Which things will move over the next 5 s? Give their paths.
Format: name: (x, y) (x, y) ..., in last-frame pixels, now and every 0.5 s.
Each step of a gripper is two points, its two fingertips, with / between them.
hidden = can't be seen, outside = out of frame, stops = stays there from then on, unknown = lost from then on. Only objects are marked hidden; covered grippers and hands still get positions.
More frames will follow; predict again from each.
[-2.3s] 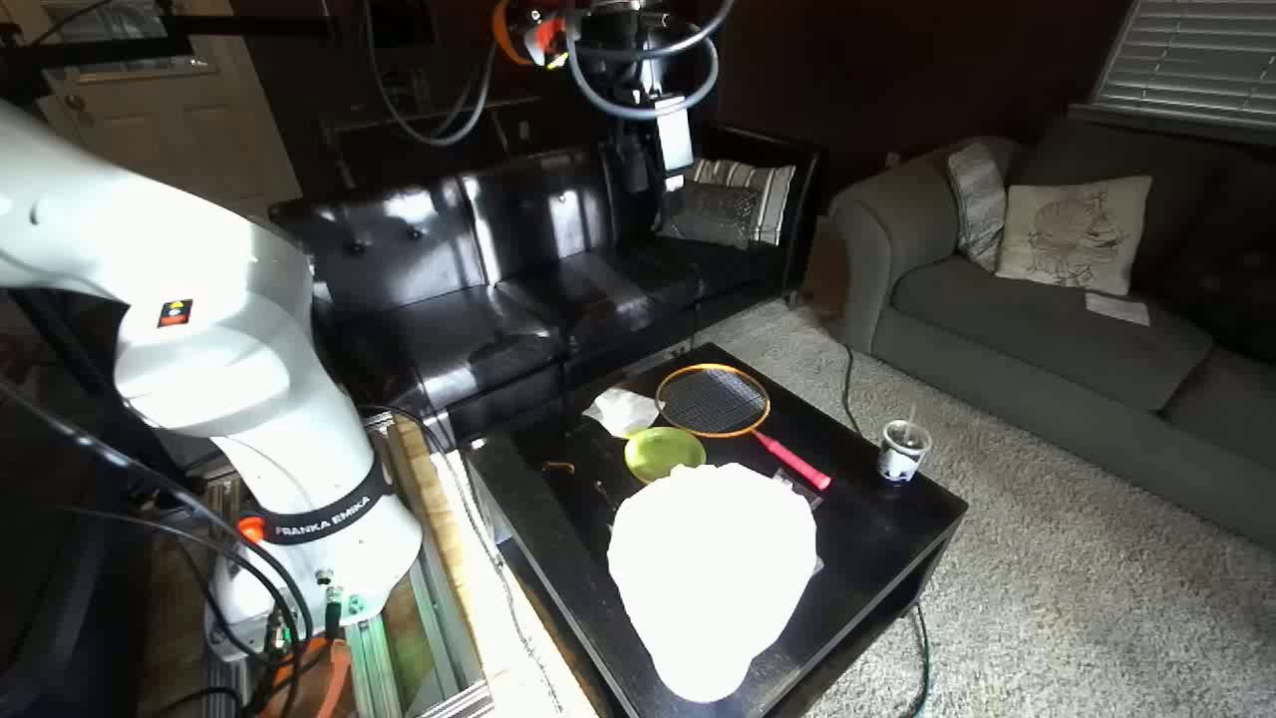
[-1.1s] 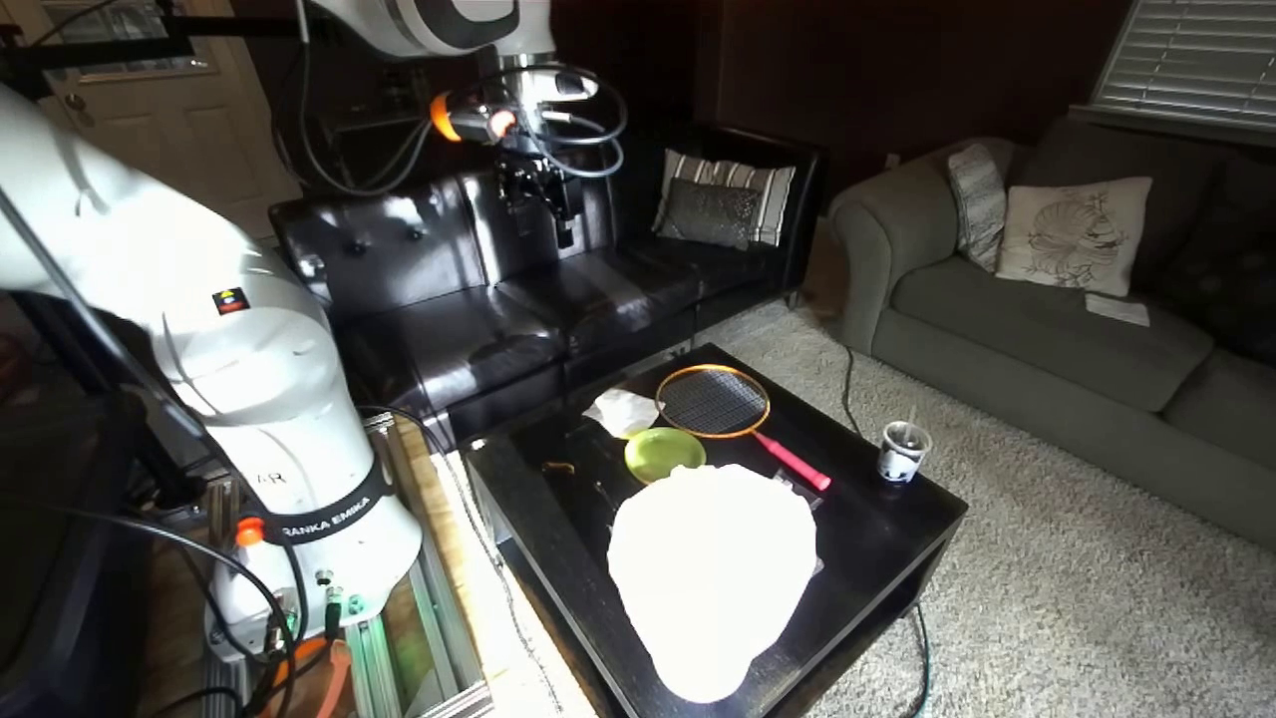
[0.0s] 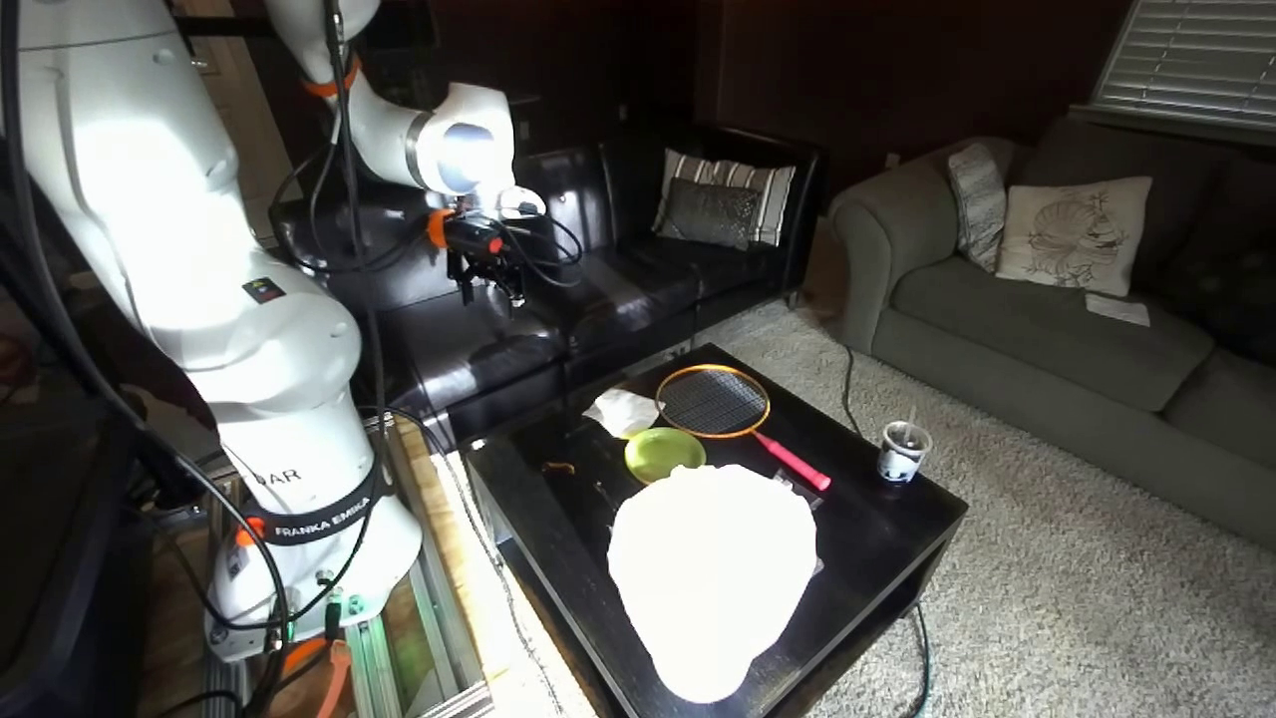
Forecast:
gripper: (516, 315)/(473, 304) (478, 357)/(437, 338) (498, 391)/(464, 372) (510, 407)/(478, 390) (531, 439)/(504, 419) (531, 452)/(511, 428) (533, 462)/(518, 438) (545, 470)/(532, 446) (551, 474)/(540, 449) (552, 476)/(544, 456) (550, 472)/(548, 466)

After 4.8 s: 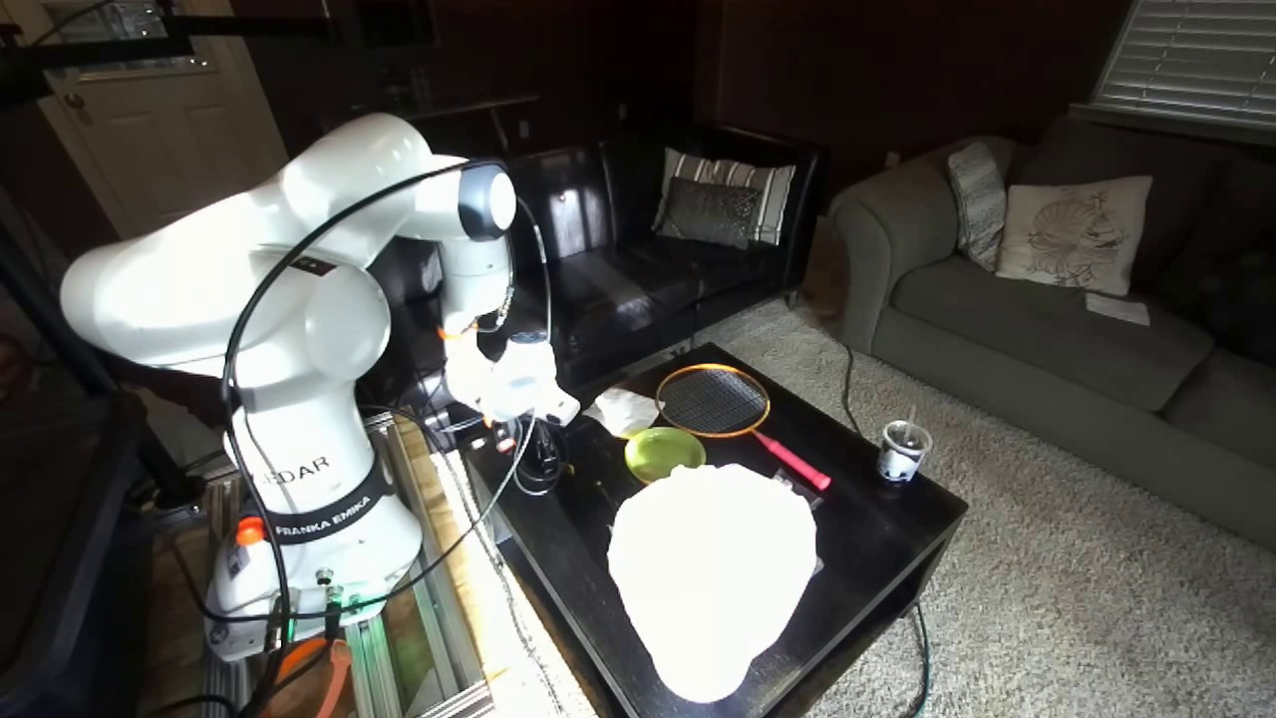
gripper: (551, 474)/(546, 462) (550, 472)/(548, 467) (541, 458)/(540, 452) (538, 444)/(536, 437) (535, 430)/(533, 422) (521, 406)/(521, 398) (513, 419)/(512, 410) (507, 417)/(508, 409) (511, 437)/(511, 428) stops

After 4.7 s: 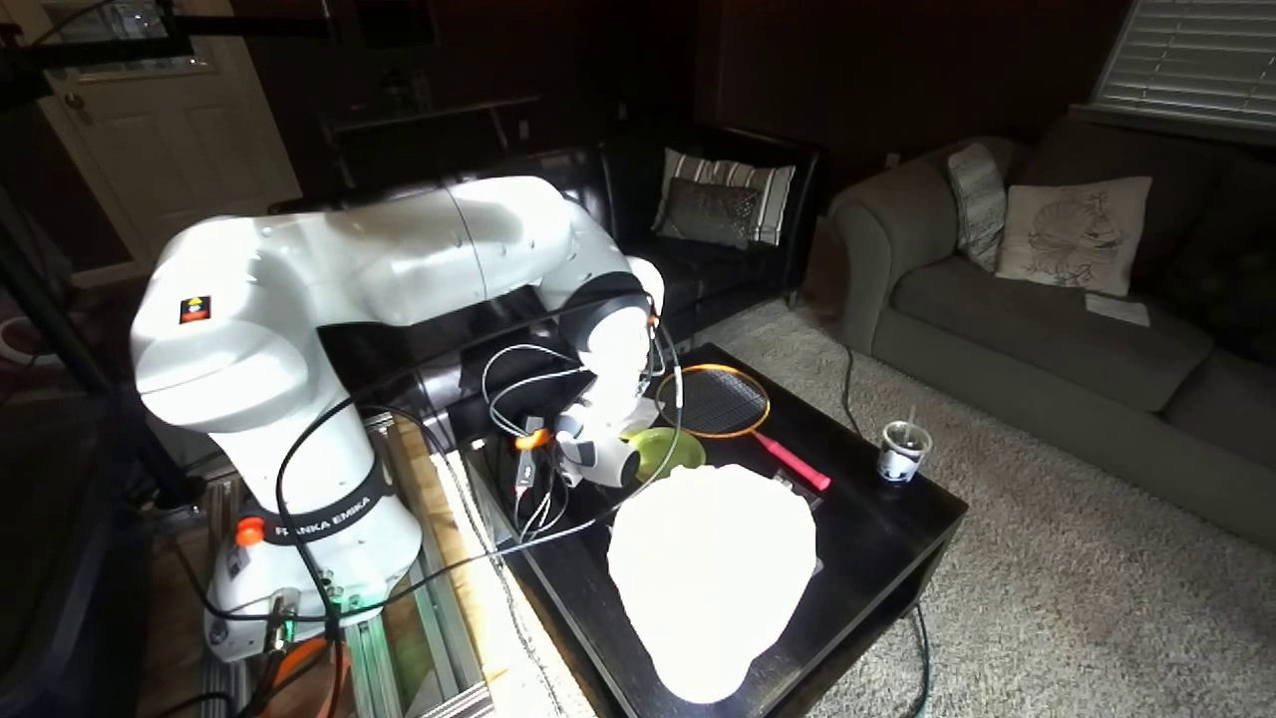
gripper: (500, 436)/(501, 428) (502, 440)/(503, 431) (504, 451)/(506, 443) (502, 454)/(505, 446) (518, 455)/(521, 447) (523, 451)/(527, 443) (520, 446)/(525, 438) (508, 457)/(512, 449) (499, 468)/(502, 460) (504, 471)/(506, 462) (515, 471)/(517, 463)

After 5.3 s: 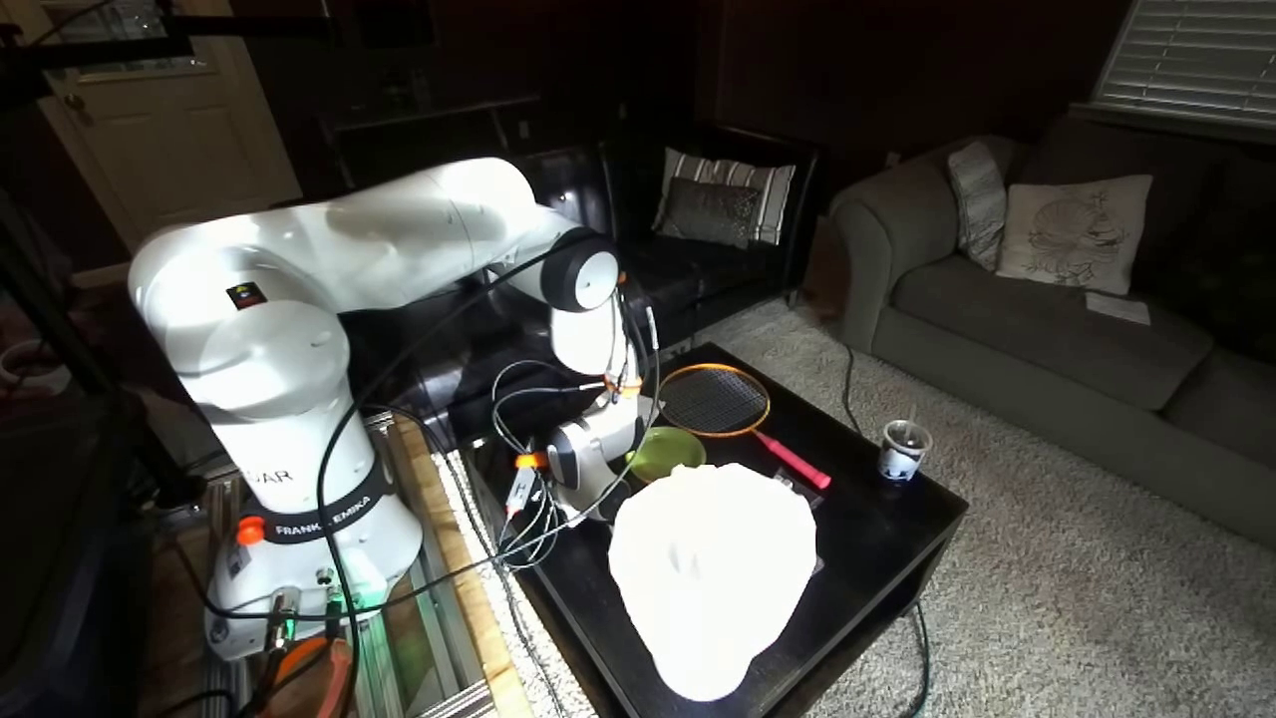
gripper: (523, 470)/(526, 462) (532, 472)/(538, 459) (532, 482)/(547, 451) (535, 478)/(551, 443) (536, 472)/(551, 442) (539, 466)/(545, 454) (542, 461)/(543, 459) (542, 462)/(545, 453) (548, 470)/(558, 444) (557, 484)/(570, 452) (564, 482)/(574, 458)

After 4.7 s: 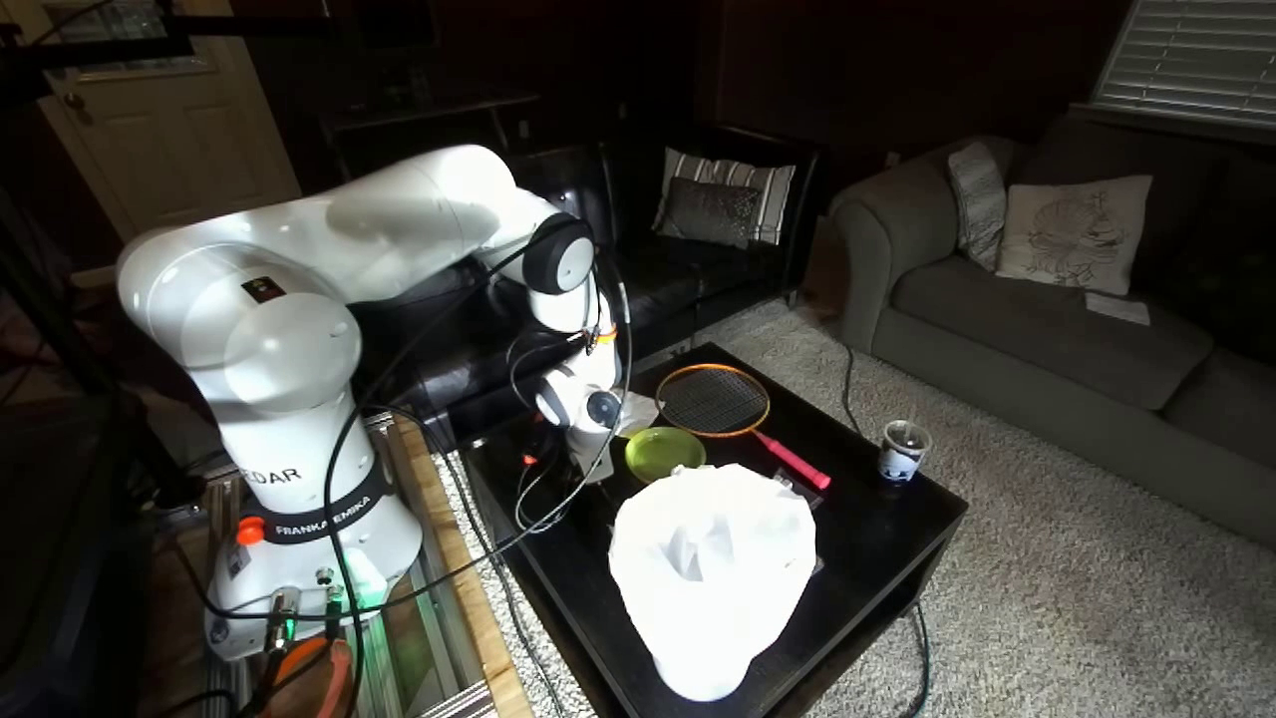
small orange wrapper: hidden hidden hidden (546, 499) (555, 493) (567, 486) (571, 485) (574, 483) (576, 483) (577, 484) hidden
gripper: (560, 485)/(574, 453) (568, 475)/(574, 459) (566, 472)/(571, 461) (542, 494)/(545, 483) (542, 505)/(545, 495) (565, 498)/(567, 489) (576, 496)/(577, 488) stops

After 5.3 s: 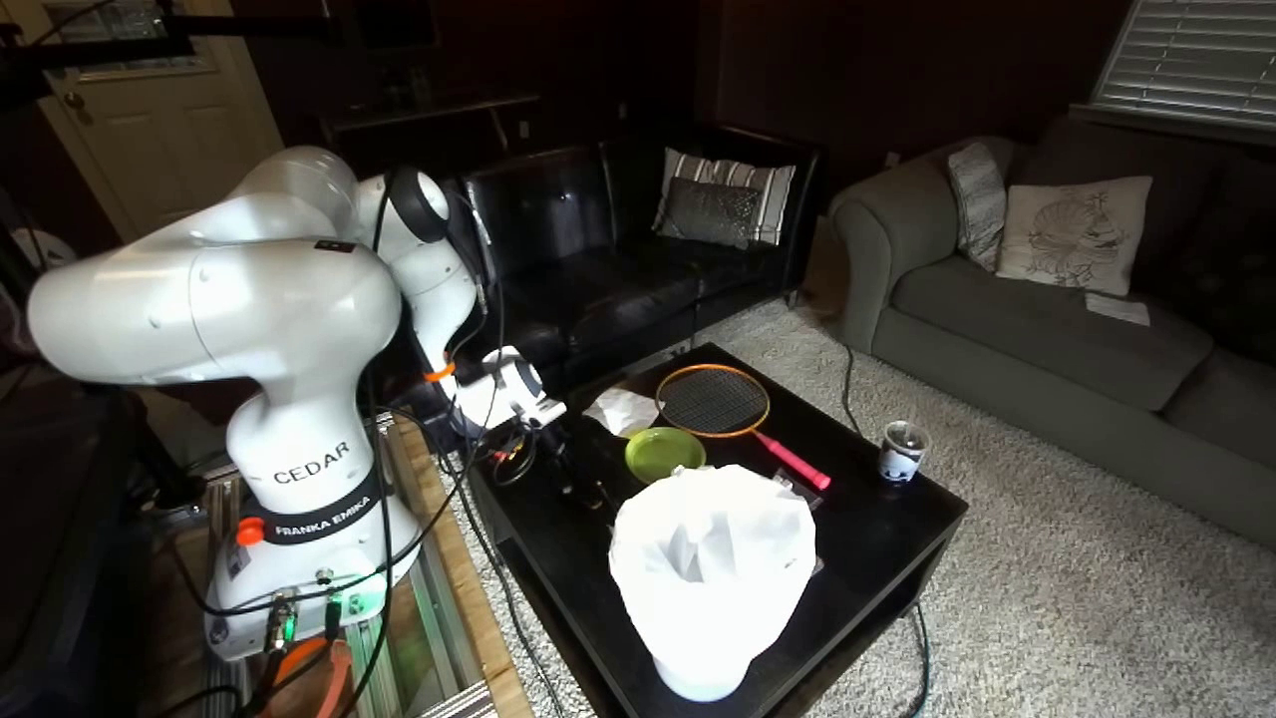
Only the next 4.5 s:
gripper: (578, 497)/(583, 483) (579, 501)/(587, 483) (585, 505)/(595, 484) (589, 500)/(595, 489) (589, 496)/(592, 490) (585, 489)/(589, 483) (572, 473)/(575, 466) (551, 438)/(555, 430) (539, 435)/(546, 420) (528, 443)/(541, 412)

